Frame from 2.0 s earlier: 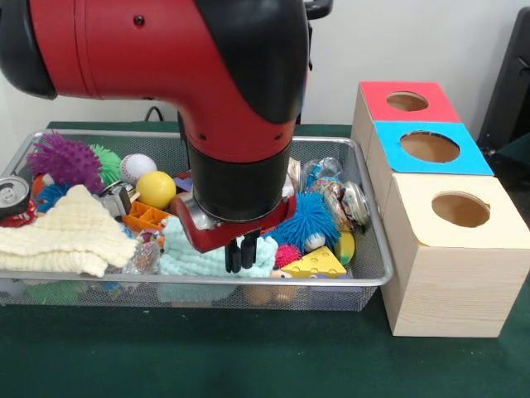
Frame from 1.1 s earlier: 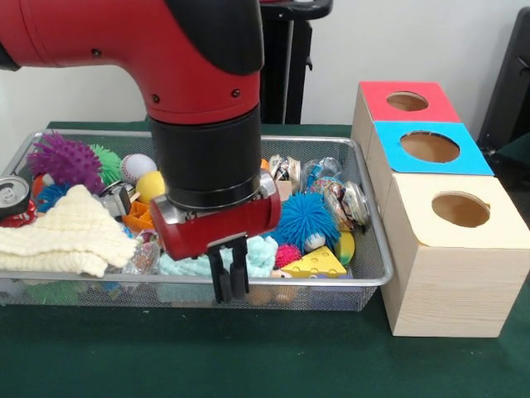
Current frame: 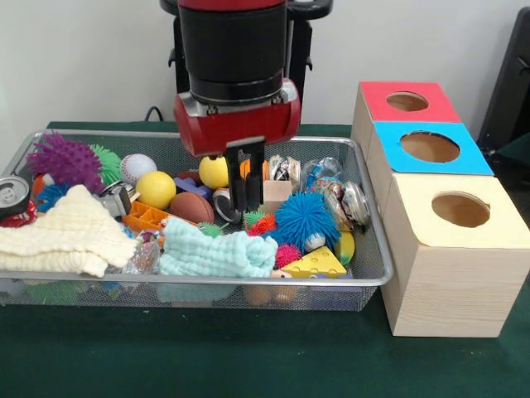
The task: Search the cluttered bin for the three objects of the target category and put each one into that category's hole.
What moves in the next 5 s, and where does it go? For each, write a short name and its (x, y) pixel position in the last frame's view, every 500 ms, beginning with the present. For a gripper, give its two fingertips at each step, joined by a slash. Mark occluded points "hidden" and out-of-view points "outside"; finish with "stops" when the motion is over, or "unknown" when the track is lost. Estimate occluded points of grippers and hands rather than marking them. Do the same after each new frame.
gripper: (244, 214)/(244, 214) (241, 204)/(241, 204) (260, 205)/(260, 205) (262, 223)/(262, 223) (257, 254)/(257, 254) (270, 255)/(270, 255) (302, 248)/(302, 248) (298, 257)/(298, 257) (282, 270)/(282, 270) (283, 271)/(283, 271) (291, 276)/(291, 276)

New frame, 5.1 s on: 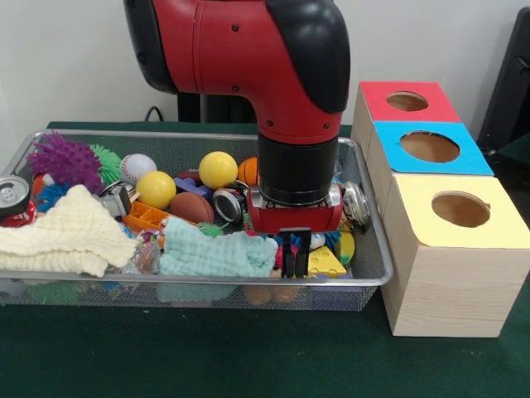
light blue cloth: (211, 257) (211, 257) (200, 258) (194, 258) (190, 258) (187, 258) (180, 252) (186, 248) (189, 251) stops
tan plush animal: (271, 287) (271, 287) (252, 284) (243, 283) (239, 284) (235, 282) (223, 266) (240, 281) stops
multicolored spiky caterpillar toy: (231, 245) (231, 245) (226, 245) (223, 245) (220, 245) (218, 245) (222, 253) stops
gripper: (290, 278)/(290, 278) (285, 280)/(285, 280) (256, 269)/(256, 269) (239, 266)/(239, 266) (228, 274)/(228, 274) (225, 271)/(225, 271) (189, 243)/(189, 243) (120, 214)/(120, 214) (72, 206)/(72, 206) (96, 201)/(96, 201) (168, 174)/(168, 174)

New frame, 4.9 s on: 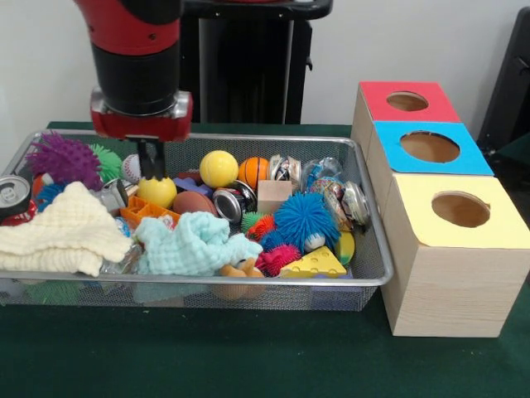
gripper: (161, 176)/(161, 176) (196, 180)/(196, 180) (220, 202)/(220, 202) (237, 203)/(207, 191) (210, 202)/(182, 189) (210, 202)/(184, 189) (247, 194)/(223, 182) (264, 199)/(239, 187) (264, 220)/(240, 208) (258, 249)/(236, 235) (253, 265)/(232, 251)

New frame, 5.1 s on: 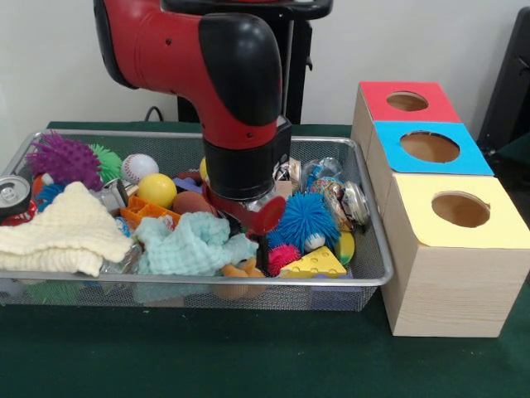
light blue cloth: (189, 251) (189, 251) (189, 251) (188, 251) (187, 251) (157, 246) (126, 245) (119, 251) (120, 258) (126, 247) (125, 245)
orange plastic block: (152, 216) (152, 216) (152, 216) (152, 216) (152, 216) (162, 219) stops
gripper: (254, 265)/(232, 251) (256, 266)/(234, 252) (250, 261)/(245, 258) (249, 261)/(249, 261) (242, 257)/(242, 257) (159, 216)/(159, 216) (90, 213)/(90, 213) (74, 231)/(74, 231) (73, 245)/(73, 245) (68, 263)/(44, 247) (64, 267)/(41, 251)

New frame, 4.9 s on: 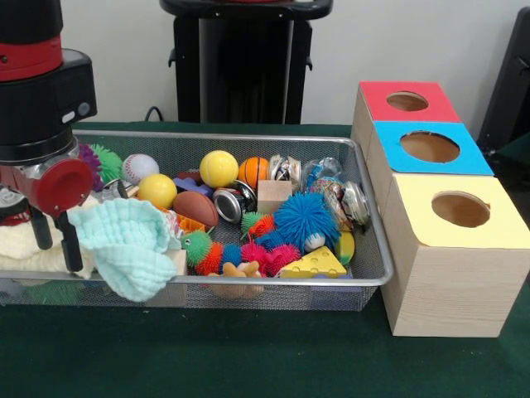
gripper: (65, 266)/(41, 251) (70, 238)/(45, 223) (132, 150)/(99, 138) (232, 79)/(194, 71) (251, 139)/(216, 131) (234, 176)/(204, 165) (233, 185)/(206, 172) (226, 211)/(201, 198) (202, 241)/(180, 226) (208, 248)/(188, 234) (227, 245)/(205, 231)

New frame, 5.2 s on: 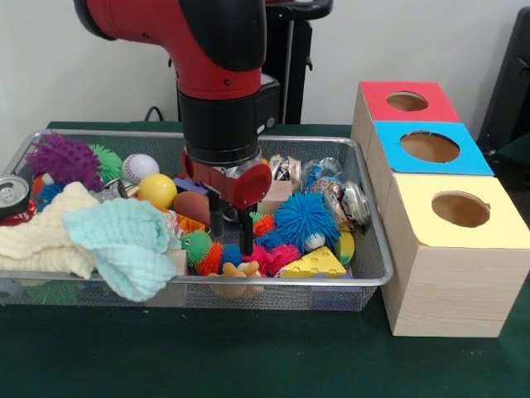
tan plush animal: (236, 281) (236, 281) (231, 282) (227, 283) (232, 285) (234, 285) (240, 272) (247, 239) (247, 203) (265, 153) (287, 110)
multicolored spiky caterpillar toy: (224, 255) (224, 255) (224, 255) (224, 257) (225, 259) (225, 260) (229, 262) (236, 270) (239, 277) stops
gripper: (237, 250)/(215, 236) (253, 272)/(231, 258) (252, 289)/(231, 276) (243, 294)/(223, 279) (240, 295)/(232, 290) (238, 296)/(235, 294) (241, 287)/(238, 285) (255, 255)/(251, 253) (249, 221)/(245, 219) (264, 169)/(259, 168) (314, 93)/(309, 92)

